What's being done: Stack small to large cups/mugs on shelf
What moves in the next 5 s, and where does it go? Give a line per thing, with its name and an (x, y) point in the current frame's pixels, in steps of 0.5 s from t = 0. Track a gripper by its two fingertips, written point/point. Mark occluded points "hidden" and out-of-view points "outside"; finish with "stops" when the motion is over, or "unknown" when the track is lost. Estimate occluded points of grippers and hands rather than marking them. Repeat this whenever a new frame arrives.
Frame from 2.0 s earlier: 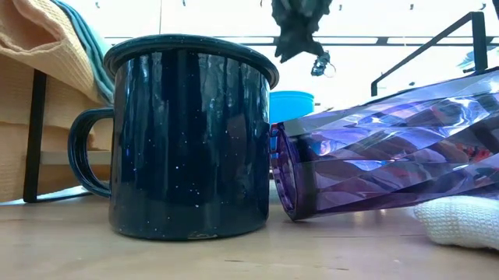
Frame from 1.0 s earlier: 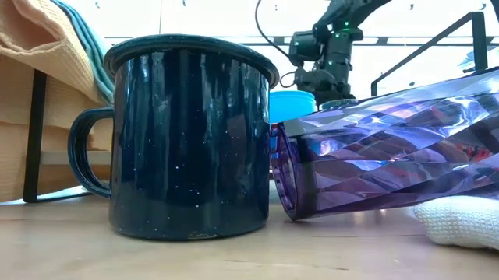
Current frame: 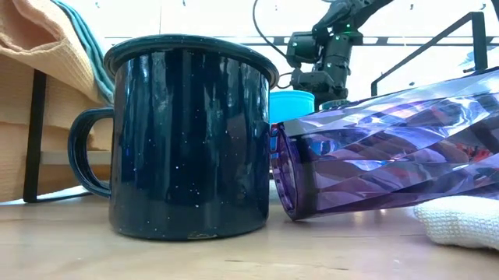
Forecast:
clear mug: hidden hidden hidden hidden hidden hidden hidden hidden (352, 59) (359, 77) (367, 93)
robot's right gripper: (315, 130)/(324, 134) (323, 142)/(333, 146) (319, 143)/(324, 145) (320, 144)/(320, 144) (322, 145)/(322, 145) (320, 138)/(320, 138) (297, 65)/(297, 65) outside (350, 32)/(350, 32) (362, 78)/(362, 78) (372, 91)/(372, 91)

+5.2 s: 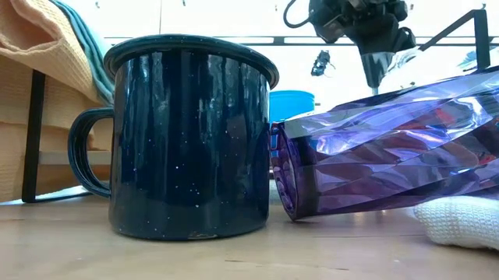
clear mug: (370, 96) (366, 101) (366, 104) (366, 107) (366, 110) (365, 112) stops
robot's right gripper: (372, 90)/(372, 90) (369, 91)/(369, 91) (368, 98)/(368, 98) (373, 105)/(373, 105) (376, 102)/(378, 103) (367, 100)/(375, 103) (351, 82)/(359, 88) (327, 15)/(332, 30) outside outside outside

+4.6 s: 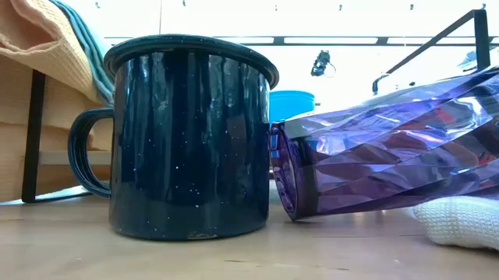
robot's left gripper: outside outside outside outside outside (231, 65)/(233, 62) (208, 82)/(214, 61) (189, 96)/(197, 75) (167, 88)/(178, 60) (158, 107)/(167, 85) (159, 116)/(170, 99)
robot's right gripper: outside outside outside/(322, 4) (303, 8)/(310, 8) (305, 13)/(310, 14) stops

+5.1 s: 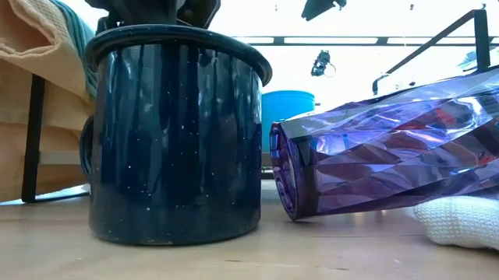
dark blue enamel mug: (176, 134) (176, 134) (174, 128) (184, 88) (233, 21) (250, 21) (264, 42) (276, 62) (281, 82) (281, 97) (285, 103)
robot's left gripper: (162, 115)/(173, 96) (161, 121)/(173, 101) (167, 143)/(175, 132) (177, 127)/(179, 123) (216, 44)/(218, 40) (231, 26)/(233, 23) (239, 46)/(242, 44) (252, 79)/(255, 78) (253, 84)/(256, 82) (253, 97)/(256, 96) (259, 100)/(262, 99)

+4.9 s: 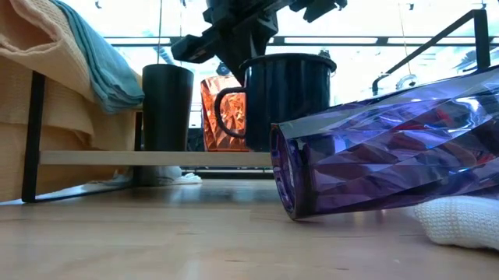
dark blue enamel mug: (283, 103) (294, 105) stops
robot's left gripper: (256, 101)/(259, 100) (257, 102)/(267, 99) (263, 100)/(272, 96) (260, 100)/(268, 97) (256, 101)/(272, 95) (259, 86)/(277, 77) outside outside outside outside outside
robot's right gripper: (306, 13)/(310, 15) (306, 13)/(310, 15) (306, 13)/(310, 16) (307, 14)/(311, 16) (306, 13)/(310, 16) (306, 13)/(310, 16) (308, 14)/(312, 17) (311, 15)/(316, 19) outside/(307, 1) outside outside

